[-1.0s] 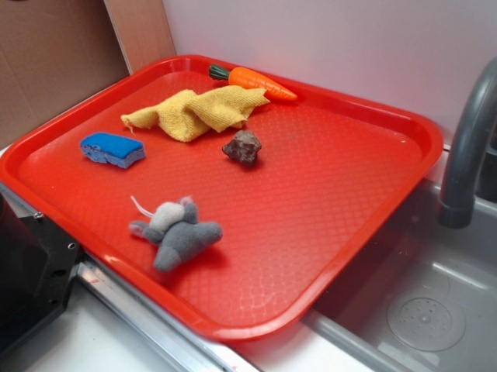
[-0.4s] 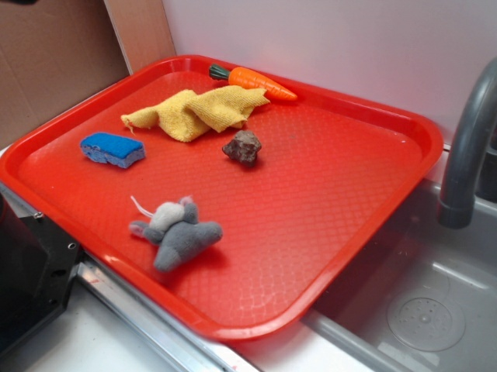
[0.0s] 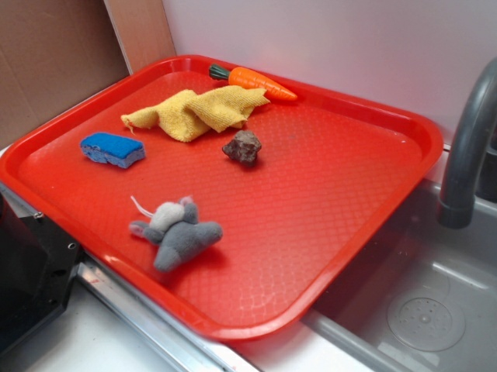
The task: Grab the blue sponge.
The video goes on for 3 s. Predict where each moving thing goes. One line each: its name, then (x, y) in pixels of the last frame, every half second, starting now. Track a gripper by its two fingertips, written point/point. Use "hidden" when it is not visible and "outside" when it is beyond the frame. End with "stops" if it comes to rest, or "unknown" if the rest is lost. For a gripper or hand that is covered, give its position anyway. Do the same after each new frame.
robot's right gripper: outside (20, 47)/(89, 18) (64, 91)/(114, 60) (83, 141)/(128, 110) (96, 172)/(140, 144) (109, 173)/(139, 153) (96, 148)/(134, 133)

